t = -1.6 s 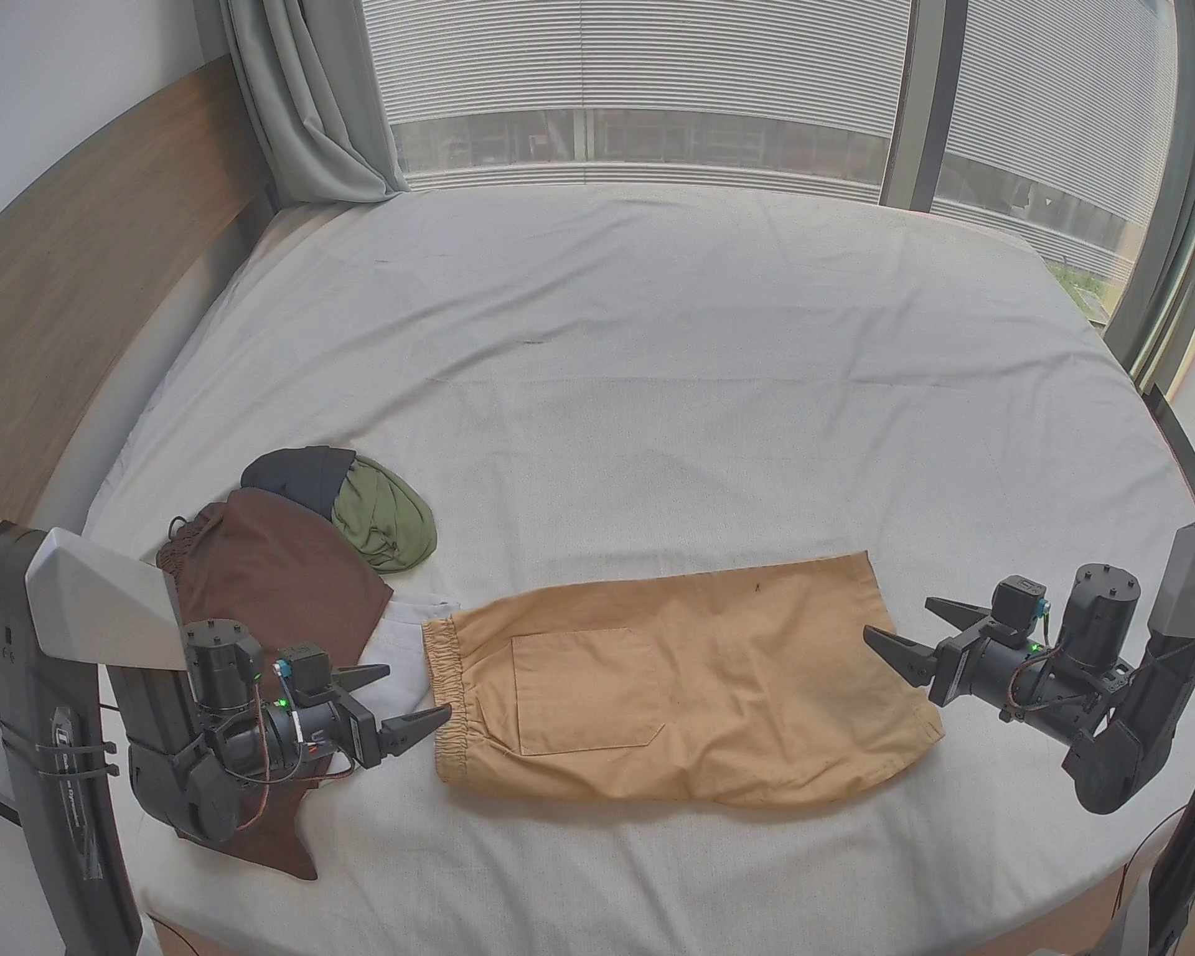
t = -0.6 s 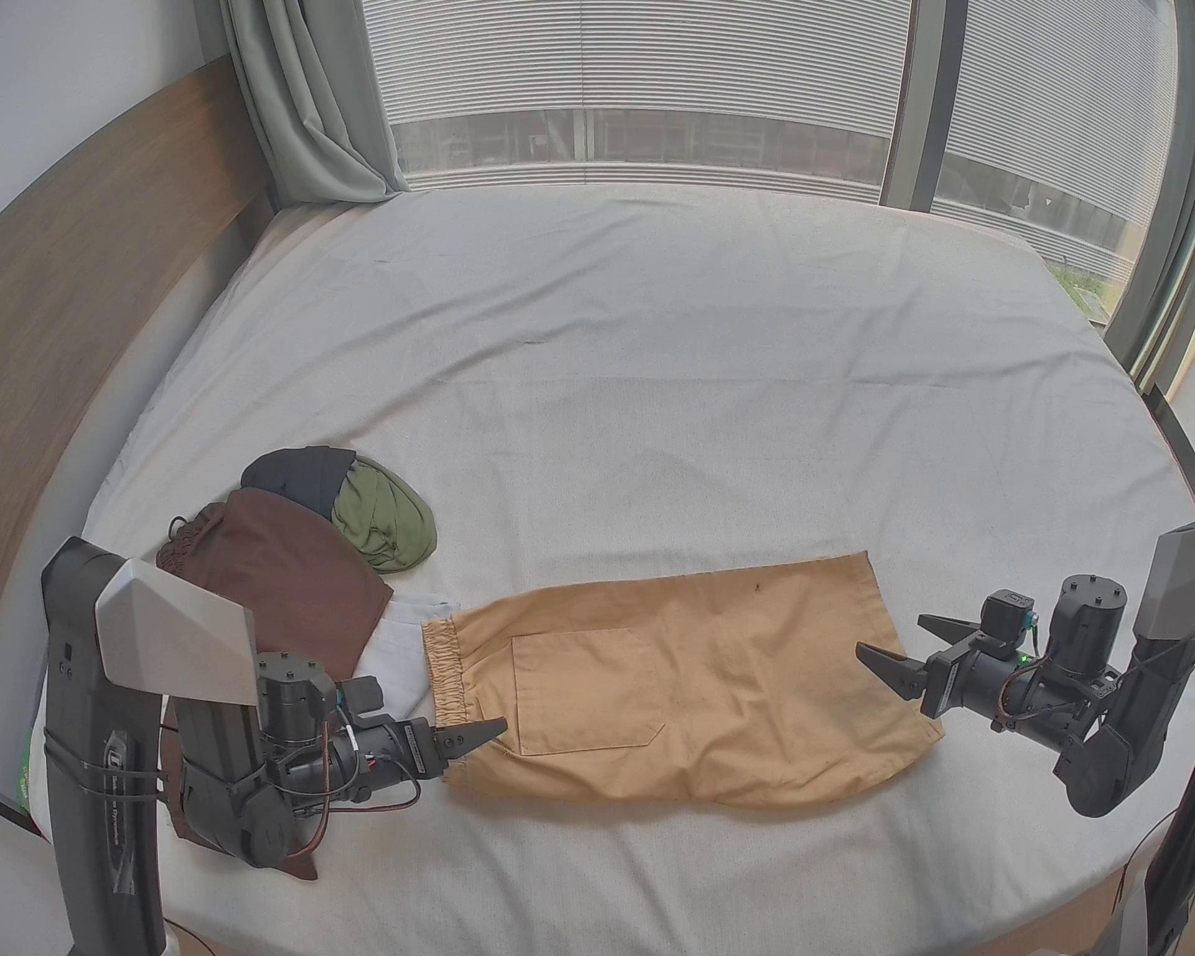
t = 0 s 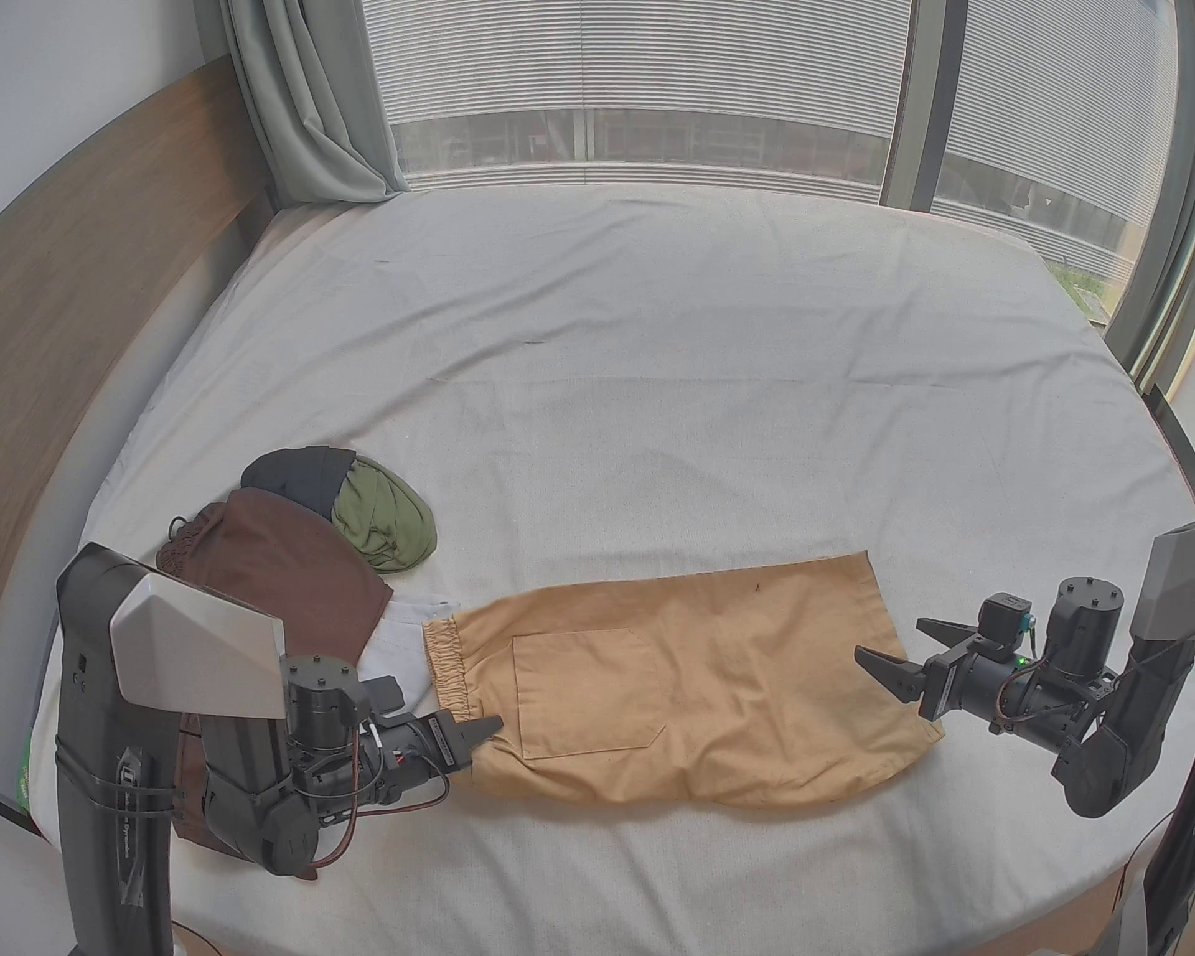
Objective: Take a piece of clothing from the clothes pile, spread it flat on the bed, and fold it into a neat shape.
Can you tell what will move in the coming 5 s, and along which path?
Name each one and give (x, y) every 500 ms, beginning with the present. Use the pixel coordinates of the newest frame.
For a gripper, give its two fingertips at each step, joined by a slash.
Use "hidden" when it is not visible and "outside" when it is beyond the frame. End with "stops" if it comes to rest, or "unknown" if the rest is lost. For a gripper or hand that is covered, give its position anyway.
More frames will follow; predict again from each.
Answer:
tan shorts: (683, 685) (671, 684) (659, 682) (642, 683) (623, 686) (604, 689) (598, 691) (609, 697) (619, 698) (628, 700) (643, 698)
robot's left gripper: (489, 727)/(500, 723) (489, 719)/(496, 716) (458, 698)/(465, 695) (436, 702)/(443, 700) (409, 693)/(415, 691) (387, 690)/(392, 688) (382, 693)/(388, 692) (414, 688)/(420, 688) (450, 688)/(456, 688) (474, 696)/(481, 696) (507, 677)/(516, 677)
robot's right gripper: (859, 648)/(919, 621) (856, 655)/(917, 627) (855, 661)/(915, 632) (854, 662)/(915, 634) (847, 669)/(908, 639) (842, 675)/(903, 643) stops

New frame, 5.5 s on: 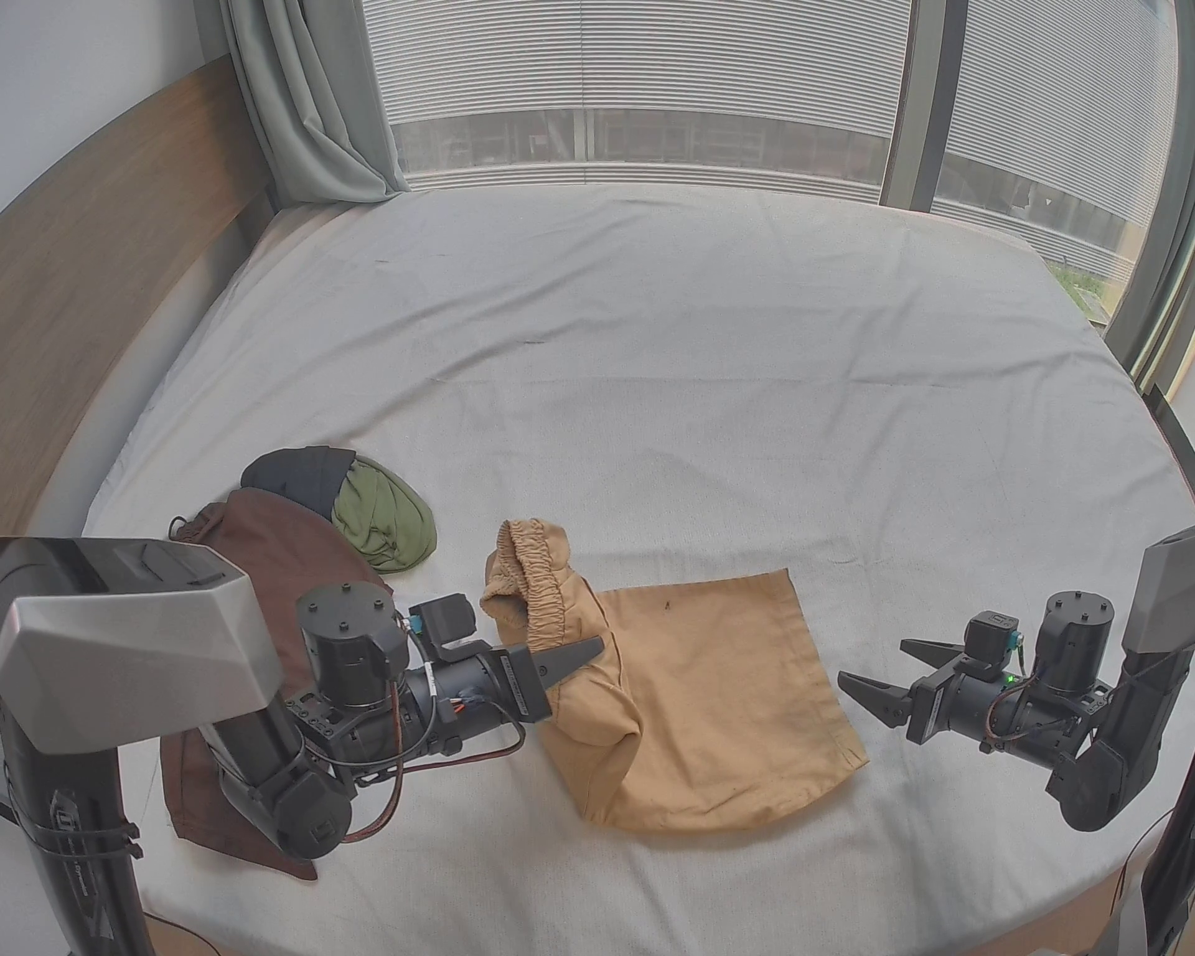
tan shorts: (672, 691) (688, 695) (701, 699) (703, 702) (709, 704) stops
robot's left gripper: (591, 647)/(599, 646) (653, 663)/(662, 663) (706, 677)/(714, 676) (722, 683)/(730, 682) (695, 685)/(759, 675) (654, 651)/(721, 637) (530, 645)/(601, 643) (458, 627)/(531, 638) (448, 633)/(520, 646) stops
robot's right gripper: (842, 674)/(903, 642) (844, 662)/(905, 632) (846, 650)/(907, 621) (846, 649)/(907, 620) (846, 650)/(906, 621) (823, 668)/(882, 644) (784, 701)/(842, 680) (765, 730)/(824, 709) (759, 776)/(818, 756) (757, 755)/(816, 735) (743, 673)/(801, 659)

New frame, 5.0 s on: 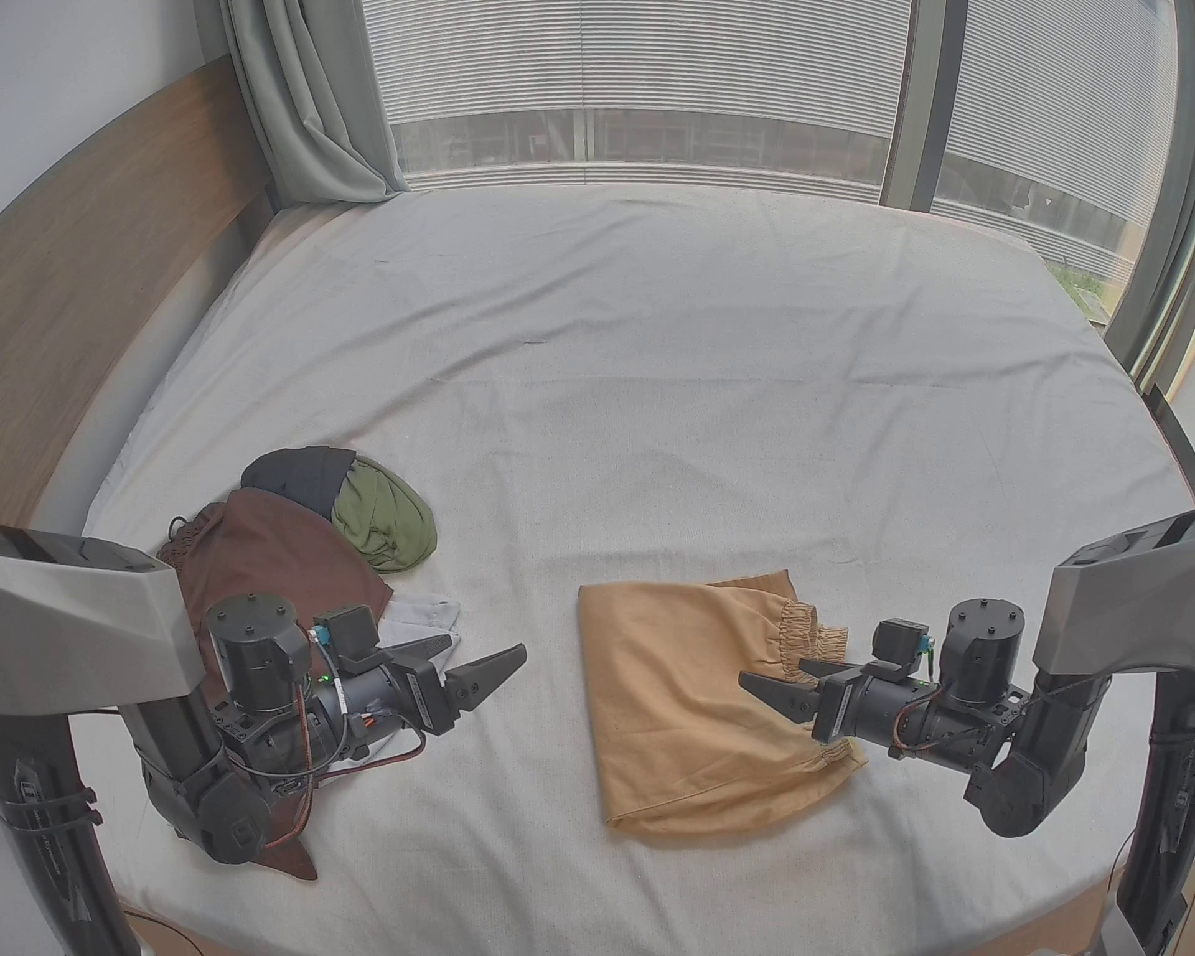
tan shorts: (713, 706) (713, 706) (713, 706) (713, 706) (713, 706) (712, 706) (711, 706) (709, 706) (708, 706) (702, 692) (695, 675)
robot's left gripper: (450, 642)/(522, 655) (449, 644)/(520, 657) (450, 645)/(521, 658) (450, 648)/(521, 662) (450, 651)/(522, 664) (450, 652)/(522, 666) (451, 653)/(522, 667) (450, 654)/(521, 668) (448, 655)/(520, 671) (442, 660)/(516, 680) (438, 662)/(512, 684)
robot's right gripper: (743, 673)/(801, 659) (751, 662)/(809, 658) (756, 665)/(815, 661) (793, 726)/(854, 706) (811, 754)/(872, 737) (783, 749)/(840, 752) (767, 739)/(824, 745) (789, 743)/(799, 744) (785, 748)/(792, 748) (779, 729)/(787, 730) (762, 689)/(769, 690)

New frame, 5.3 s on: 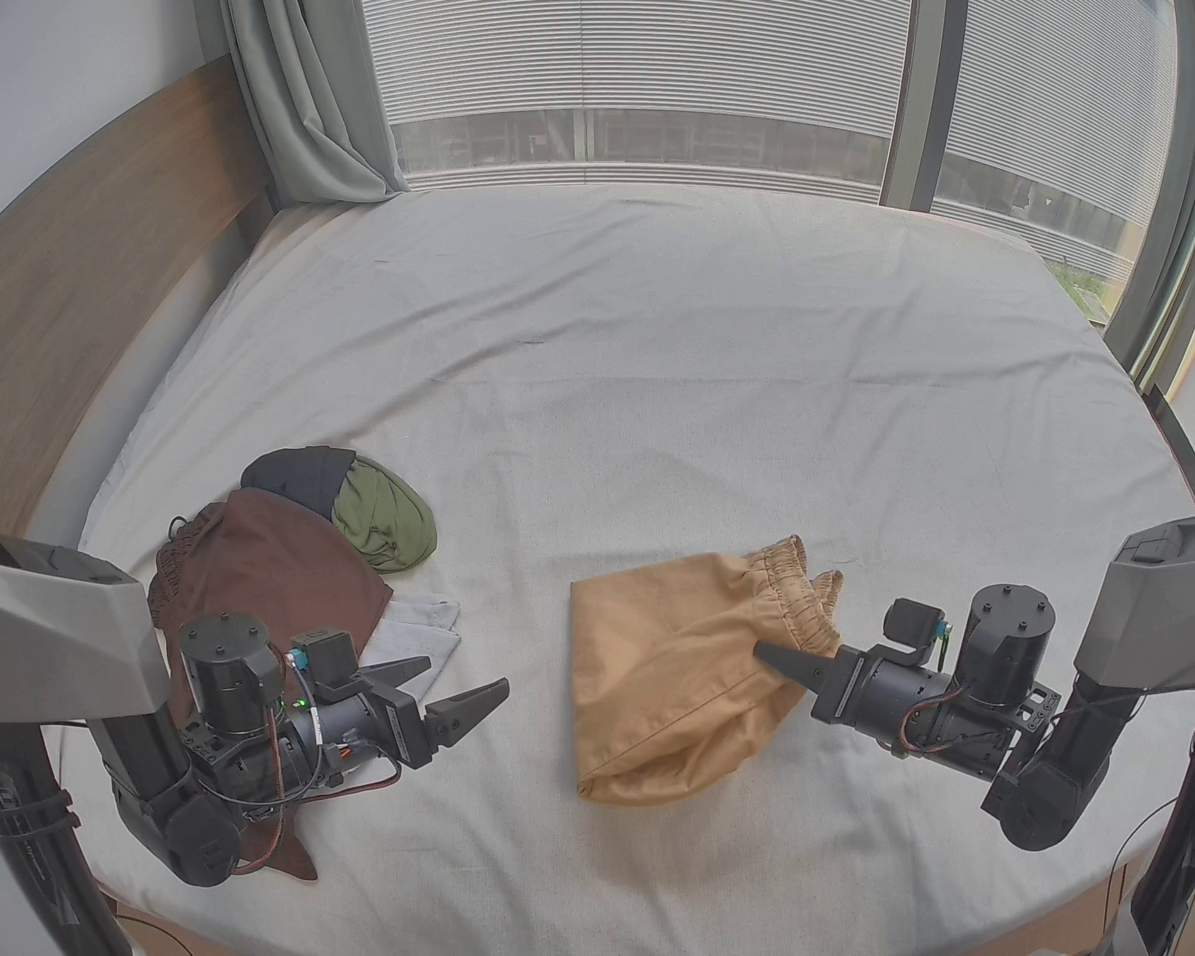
tan shorts: (691, 665) (682, 598) (674, 532) (674, 431) (660, 412) (650, 382) (648, 396) (646, 454) (646, 491) (652, 502) (654, 506)
robot's left gripper: (430, 664)/(504, 688) (424, 652)/(499, 676) (416, 647)/(491, 671) (412, 646)/(487, 668) stops
robot's right gripper: (759, 644)/(765, 645) (739, 559)/(746, 562) (734, 464)/(741, 469) (733, 355)/(739, 362) (702, 354)/(708, 360) (695, 320)/(701, 326) (686, 325)/(691, 332) (693, 424)/(698, 430) (709, 490)/(714, 495) (708, 529)/(716, 538) (720, 531)/(758, 567)

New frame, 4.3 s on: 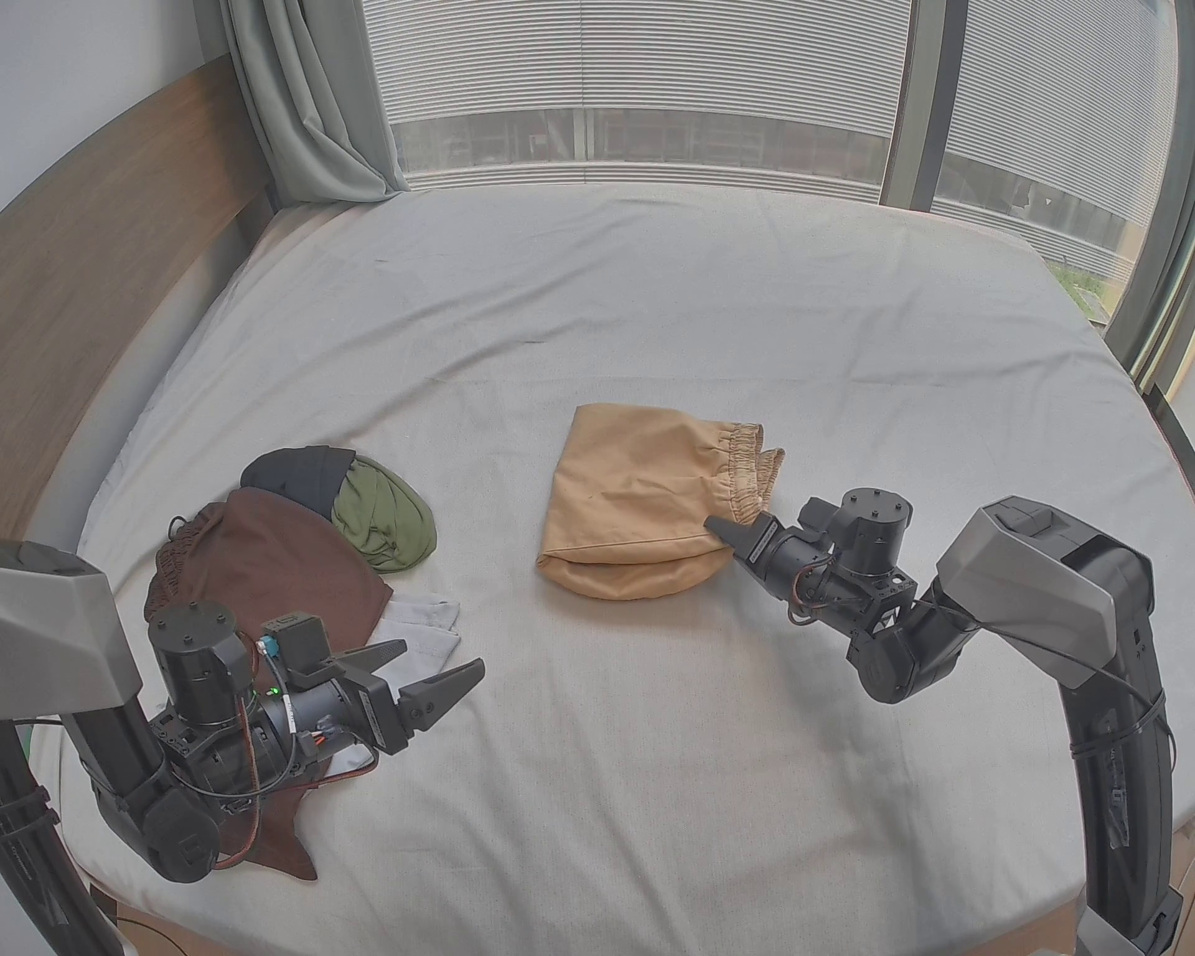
robot's left gripper: (405, 647)/(479, 669) (406, 648)/(479, 670) (407, 647)/(481, 669) (405, 647)/(479, 668) (404, 647)/(478, 668) (406, 645)/(479, 667) (421, 613)/(494, 644) (379, 553)/(457, 613) (186, 493)/(242, 534) (119, 605)/(175, 659) (97, 794)/(176, 858)
robot's right gripper: (709, 519)/(715, 524) (698, 531)/(737, 567) (779, 478)/(815, 521) (744, 440)/(781, 483) (697, 480)/(738, 518) (699, 492)/(741, 529) (751, 492)/(808, 508) (919, 487)/(978, 480) (1123, 498)/(1158, 471) (1139, 730)/(1183, 668) (1121, 793)/(1182, 747)

